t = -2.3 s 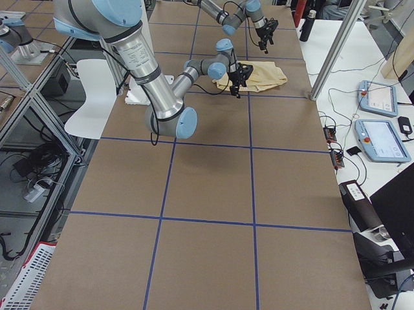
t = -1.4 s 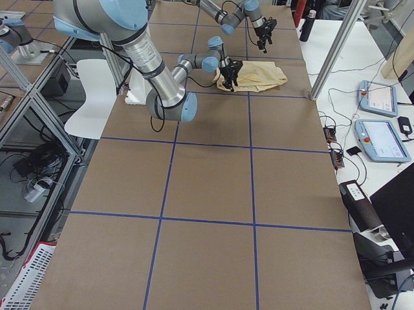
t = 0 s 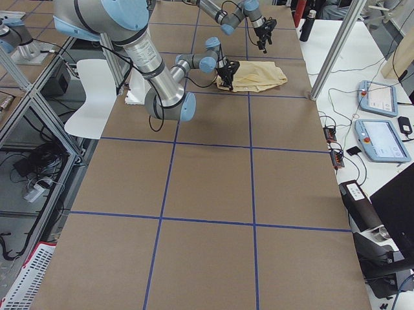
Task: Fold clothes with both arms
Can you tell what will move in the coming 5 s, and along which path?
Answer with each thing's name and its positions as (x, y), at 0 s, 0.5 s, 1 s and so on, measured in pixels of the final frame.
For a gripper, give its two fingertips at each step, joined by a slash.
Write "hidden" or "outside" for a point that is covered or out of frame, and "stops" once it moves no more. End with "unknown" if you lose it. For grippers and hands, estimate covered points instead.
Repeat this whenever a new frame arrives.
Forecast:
pale yellow shirt: (250, 76) (240, 85) (238, 86) stops
robot's right gripper: (231, 90)/(231, 90) (221, 99)/(221, 99) (215, 98)/(214, 100) (228, 89)/(224, 99) (233, 82)/(230, 91) (234, 86)/(233, 90) (234, 87)/(234, 89) (235, 88)/(235, 88) (231, 97)/(231, 97) (232, 98)/(231, 102) (228, 89)/(226, 99)

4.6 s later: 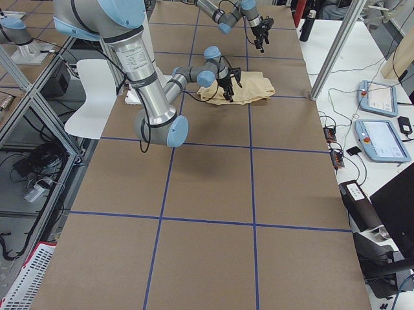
robot's left gripper: (267, 45)/(262, 53) (267, 45)/(262, 53) (267, 45)/(262, 53) (267, 45)/(262, 53) (267, 46)/(262, 54) (266, 46)/(261, 54) (244, 49)/(240, 54) (219, 58)/(217, 63) (208, 68)/(206, 74) (204, 72)/(203, 76) (204, 72)/(203, 76)
robot's right gripper: (232, 96)/(232, 102) (225, 88)/(222, 98) (211, 92)/(208, 100) (209, 96)/(207, 103) (210, 101)/(208, 109) (210, 96)/(207, 105) (212, 87)/(209, 98) (210, 95)/(208, 108) (211, 101)/(209, 114) stops

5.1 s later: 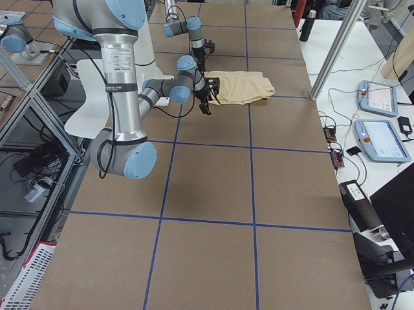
pale yellow shirt: (236, 87) (236, 87) (236, 87) (236, 87) (236, 87) (236, 87) (236, 87) (236, 87) (236, 87) (231, 87) (227, 88)
robot's left gripper: (204, 72)/(203, 76) (204, 72)/(203, 77) (204, 75)/(203, 76) (204, 75)/(204, 75) (203, 75)/(203, 75) (203, 75)/(203, 75) (203, 75)/(203, 75) (203, 75)/(203, 75) (203, 75)/(203, 75) (203, 74)/(203, 74) (196, 57)/(195, 57)
robot's right gripper: (211, 101)/(210, 114) (211, 101)/(210, 114) (211, 102)/(210, 115) (217, 97)/(214, 110) (223, 89)/(218, 101) (219, 91)/(214, 101) (217, 93)/(212, 102) (216, 96)/(212, 104) (214, 100)/(214, 101) (213, 96)/(213, 96) (202, 86)/(202, 86)

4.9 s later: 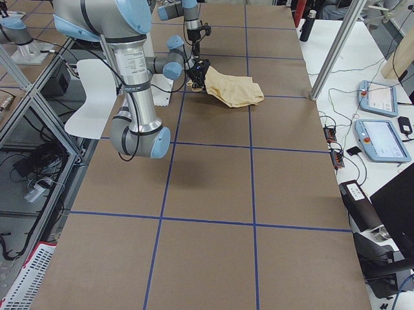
pale yellow shirt: (228, 87) (223, 90) (219, 92) (222, 93) (224, 94) stops
robot's left gripper: (198, 63)/(198, 63) (190, 50)/(190, 50) (205, 61)/(205, 61) (224, 64)/(224, 64) (231, 68)/(230, 70) (240, 55)/(236, 62) (242, 52)/(237, 60) stops
robot's right gripper: (206, 90)/(206, 90) (196, 81)/(196, 82) (212, 90)/(212, 91) (228, 95)/(228, 96) (240, 94)/(238, 99) (239, 84)/(235, 94) (223, 87)/(220, 94) (220, 91)/(218, 95) (238, 95)/(236, 98) (262, 94)/(262, 94) (250, 84)/(247, 90)

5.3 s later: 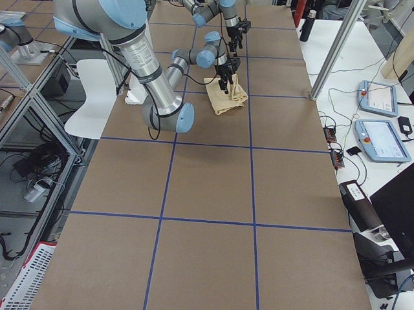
robot's left gripper: (241, 50)/(236, 57) (241, 49)/(235, 57) (241, 49)/(235, 57) (240, 49)/(235, 57) (237, 43)/(232, 50) (240, 21)/(232, 29) outside/(237, 4) outside outside outside outside
robot's right gripper: (233, 85)/(229, 94) (227, 90)/(223, 99) (241, 98)/(239, 103) (258, 96)/(257, 99) (260, 90)/(258, 100) (247, 116)/(248, 129) (220, 169)/(225, 188) (186, 201)/(186, 224) (189, 196)/(189, 219) (192, 188)/(190, 210) (190, 191)/(188, 213)

